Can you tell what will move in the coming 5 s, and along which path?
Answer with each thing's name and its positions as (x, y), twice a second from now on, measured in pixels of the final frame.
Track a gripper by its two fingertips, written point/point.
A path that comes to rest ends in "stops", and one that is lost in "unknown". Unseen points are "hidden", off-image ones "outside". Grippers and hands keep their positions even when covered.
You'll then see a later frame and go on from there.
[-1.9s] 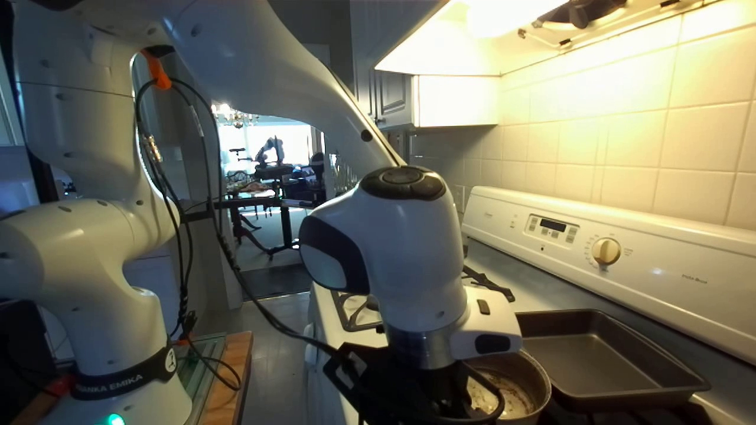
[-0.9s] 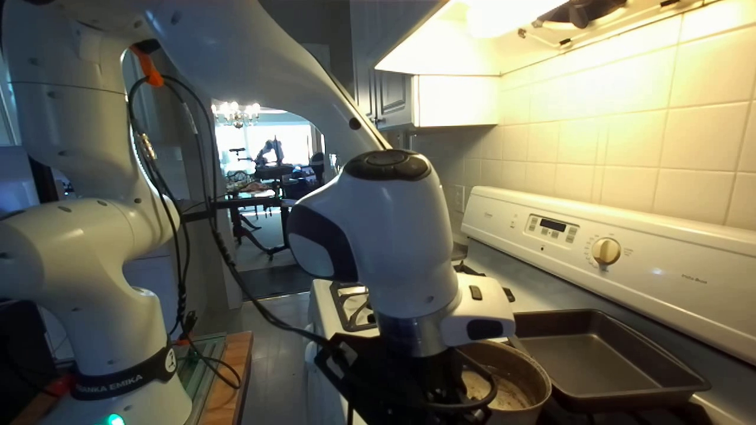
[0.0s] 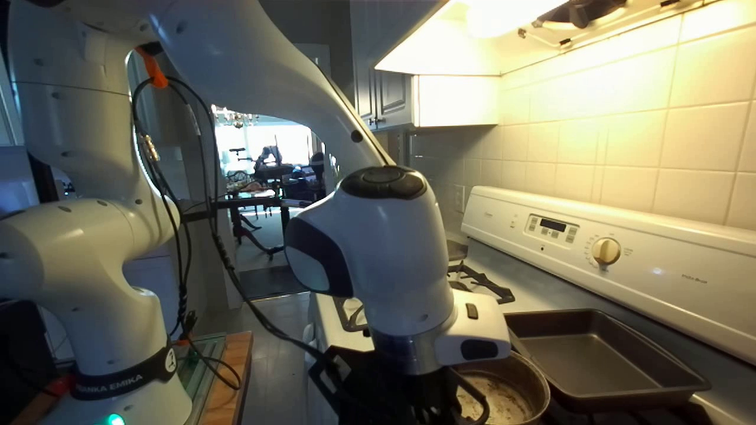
metal saucepan with black handle: (487, 392) (491, 394) (491, 394) (492, 395) (495, 395) (490, 393) (485, 387) (487, 378) (490, 369) (515, 356) (565, 339)
gripper: outside outside outside/(423, 424) outside outside outside outside outside outside/(440, 417) (481, 414)/(457, 394) (526, 384)/(501, 366)

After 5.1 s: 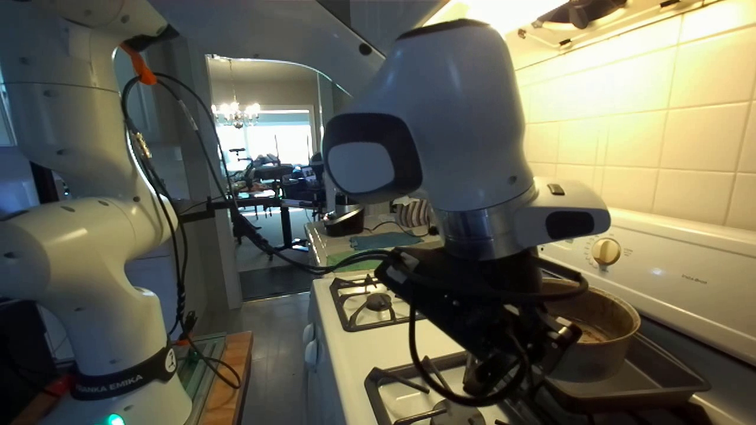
metal saucepan with black handle: (572, 336) (609, 347) (647, 357) (665, 344) (683, 332) (687, 319) (688, 306) (686, 292) (683, 279) (676, 271) (672, 265)
gripper: (533, 382)/(508, 364) (576, 396)/(549, 379) (616, 396)/(586, 383) (644, 384)/(612, 376) (669, 370)/(634, 368) (677, 349)/(644, 353) (677, 337)/(646, 343) (682, 319)/(653, 328) (682, 302)/(655, 315) (680, 292)/(655, 306) (678, 281)/(654, 297)

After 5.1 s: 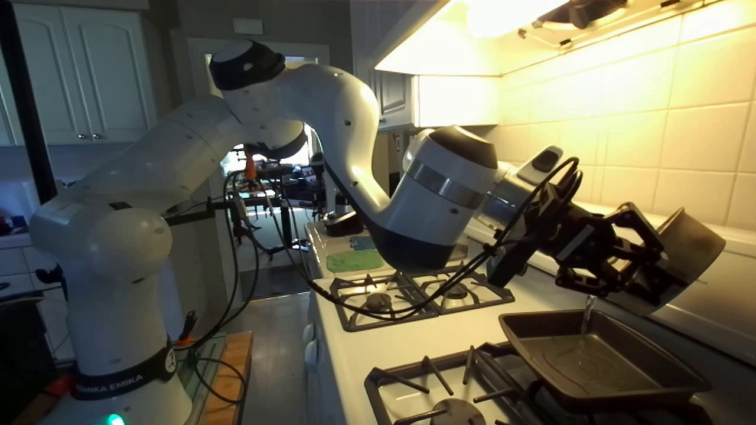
metal saucepan with black handle: (671, 263) (676, 264) (683, 265) (684, 268) (684, 265) (685, 266) (684, 273) (676, 282) (650, 293) (615, 305) (577, 322)
gripper: (677, 282)/(654, 298) (679, 285)/(656, 301) (691, 286)/(669, 304) (687, 290)/(666, 308) (688, 287)/(667, 305) (687, 285)/(665, 303) (679, 304)/(656, 317) (661, 317)/(636, 325) (623, 327)/(598, 328) (585, 344)/(562, 340) (550, 364)/(529, 356)

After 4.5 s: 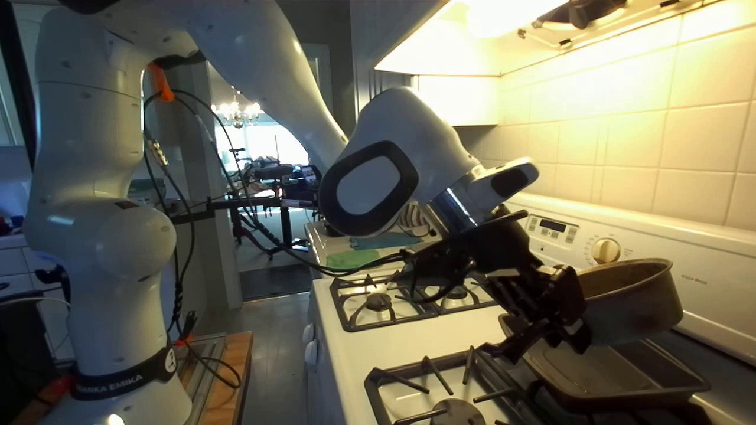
metal saucepan with black handle: (613, 306) (575, 323) (536, 341) (506, 347) (472, 349) (459, 348) (456, 359) (455, 371) (454, 379) (460, 382) (464, 385)
gripper: (583, 345)/(560, 341) (548, 365)/(526, 357) (510, 382)/(491, 371) (475, 391)/(458, 377) (441, 392)/(425, 378) (429, 390)/(414, 376) (425, 399)/(410, 384) (419, 413)/(406, 396) (415, 420)/(403, 402) (419, 424)/(407, 405) outside/(410, 406)

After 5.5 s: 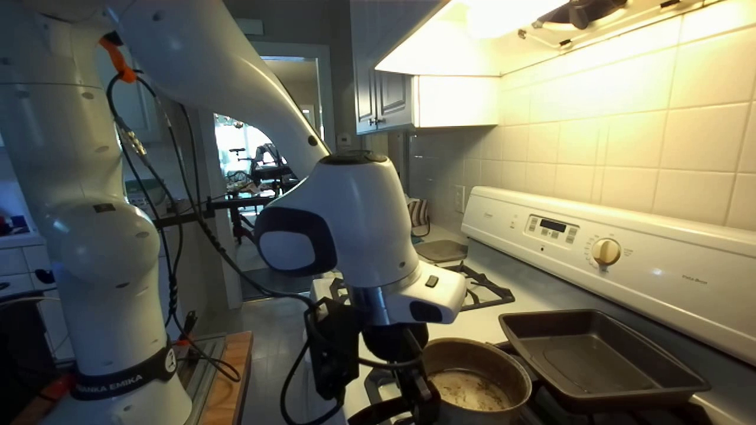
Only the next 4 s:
metal saucepan with black handle: (467, 387) (471, 388) (475, 389) (478, 390) (481, 391) stops
gripper: outside/(413, 408) outside/(416, 409) outside/(418, 412) outside/(417, 403) outside/(418, 391) outside/(417, 387) outside/(418, 382) (446, 396)/(409, 352) (451, 368)/(413, 330)

